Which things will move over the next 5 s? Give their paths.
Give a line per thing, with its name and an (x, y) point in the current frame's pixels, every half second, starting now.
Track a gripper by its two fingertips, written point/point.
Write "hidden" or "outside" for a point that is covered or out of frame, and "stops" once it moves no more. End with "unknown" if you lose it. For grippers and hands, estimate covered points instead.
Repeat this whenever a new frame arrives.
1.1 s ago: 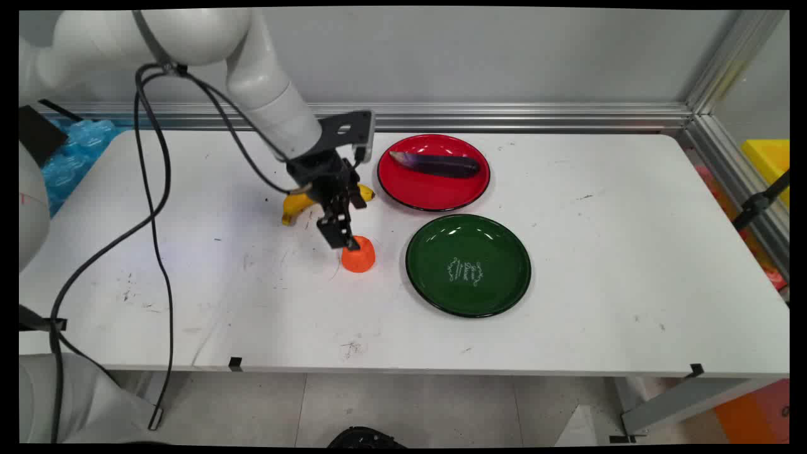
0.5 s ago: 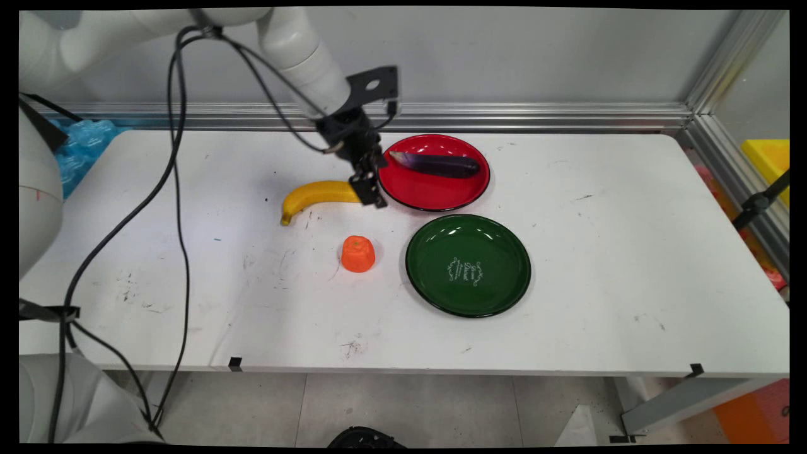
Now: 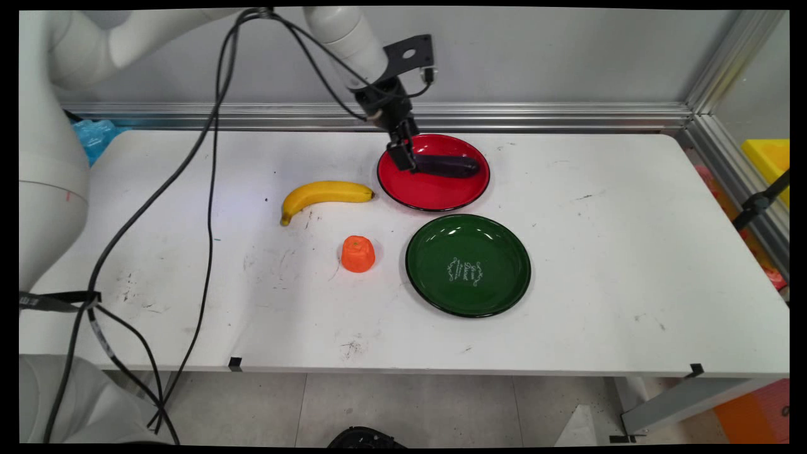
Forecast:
purple eggplant: (438, 165) (438, 165) (438, 165) (438, 165) (438, 165) (439, 160) (440, 155) (441, 151) (429, 163) (390, 182) (364, 198)
robot gripper: (412, 169)/(414, 134) (430, 162)/(430, 127) (434, 166)/(434, 134) (435, 173)/(435, 142) (438, 179)/(436, 149) (439, 172)/(438, 147) (440, 165)/(440, 145) (441, 160)/(441, 143) (430, 172)/(430, 155) (392, 191)/(393, 174) (366, 208)/(369, 191)

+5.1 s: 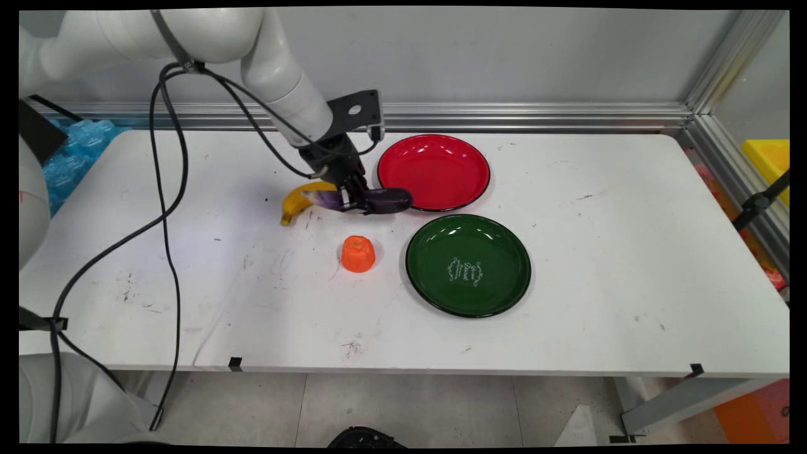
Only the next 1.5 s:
purple eggplant: (361, 201) (357, 209) (356, 215) (354, 222)
robot gripper: (363, 211)/(366, 193) (360, 219)/(362, 201) (358, 225)/(360, 208) (356, 232)/(358, 214)

